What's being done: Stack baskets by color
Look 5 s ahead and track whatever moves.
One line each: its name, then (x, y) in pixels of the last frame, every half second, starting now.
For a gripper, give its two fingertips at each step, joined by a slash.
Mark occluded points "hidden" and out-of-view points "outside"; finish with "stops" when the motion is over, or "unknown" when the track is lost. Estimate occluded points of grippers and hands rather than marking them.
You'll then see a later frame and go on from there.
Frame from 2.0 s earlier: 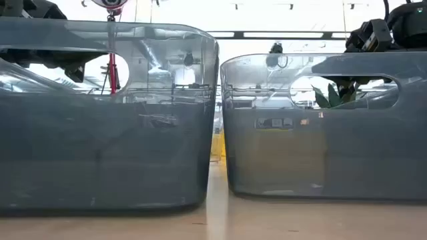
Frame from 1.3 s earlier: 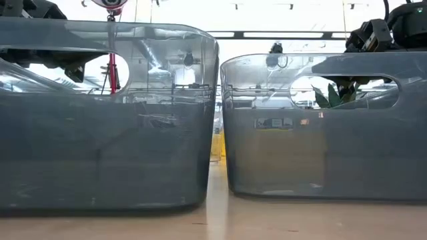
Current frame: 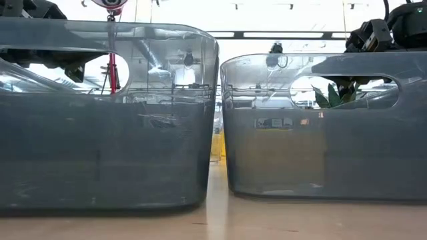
robot's right gripper: (311, 68)/(311, 69) (309, 57)/(309, 59) (307, 55)/(306, 56) (299, 63)/(298, 64) (290, 72)/(290, 73) (257, 61)/(257, 62) (225, 54)/(225, 56) (227, 60)/(227, 70) (265, 47)/(261, 67) (303, 17)/(294, 51) (327, 44)/(305, 79)

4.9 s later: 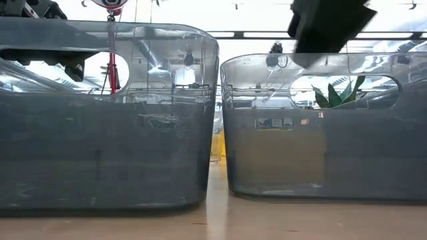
translucent gray basket: (334, 127) (334, 127) (333, 127) (327, 75) (338, 46) (357, 30) (373, 25) (383, 42) (386, 93) (394, 95) (395, 113)
translucent gray basket: (383, 133) (383, 133) (383, 133) (383, 133) (383, 133) (383, 133) (383, 133) (383, 134) (386, 135) (394, 129) (395, 129)
robot's right gripper: (320, 37)/(302, 70) (346, 120)/(314, 133) (347, 127)/(340, 131) (336, 39)/(335, 40) outside outside outside outside outside outside outside

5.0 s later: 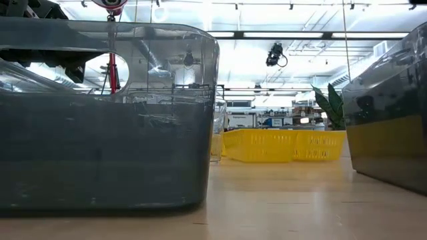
translucent gray basket: (100, 116) (100, 116) (100, 116) (101, 115) (111, 99) (121, 84) (228, 33) (333, 26) (383, 31) (394, 56) (393, 69)
robot's right gripper: outside outside outside (78, 14)/(106, 60) (122, 95)/(131, 107) (182, 83)/(182, 86) outside outside outside outside outside

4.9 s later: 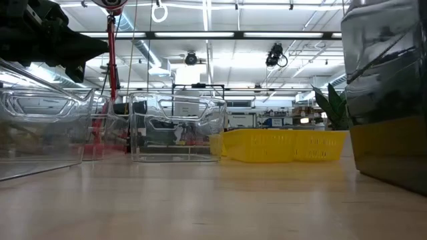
translucent gray basket: (392, 67) (395, 79) (398, 90) (400, 100) stops
robot's right gripper: outside outside outside outside outside (319, 30)/(317, 33) (285, 85)/(283, 87) (278, 118)/(272, 119) (268, 129)/(263, 129) (261, 116)/(257, 116) (262, 132)/(259, 132)

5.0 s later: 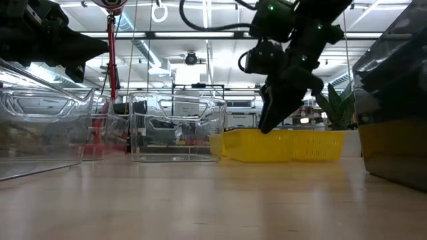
yellow slotted basket: (260, 145) (261, 136) (261, 126) (275, 111) (297, 108) (310, 121) (312, 130) (314, 141) stops
robot's right gripper: (262, 132)/(259, 132) (263, 141)/(261, 141) (263, 125)/(262, 125) (266, 96)/(266, 96) (299, 99)/(299, 99) (311, 117)/(310, 117) (312, 119)/(310, 119) (292, 100)/(291, 102) (249, 105)/(251, 106) (229, 106)/(231, 106) (231, 105)/(234, 105)

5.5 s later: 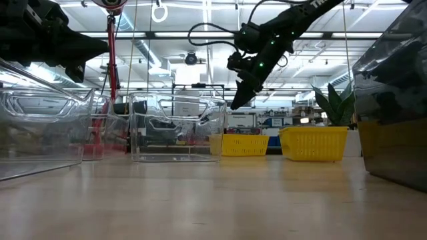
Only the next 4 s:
yellow slotted basket: (239, 145) (239, 145) (239, 145) (239, 145) (245, 144) (250, 144) (253, 143) (246, 133) (248, 117)
robot's right gripper: (231, 108)/(233, 108) (230, 113)/(231, 112) (238, 126)/(238, 124) (242, 134)/(242, 131) (248, 137)/(247, 135) (255, 140)/(255, 139) (255, 137)/(255, 137) (245, 119)/(245, 119) (247, 103)/(246, 103)

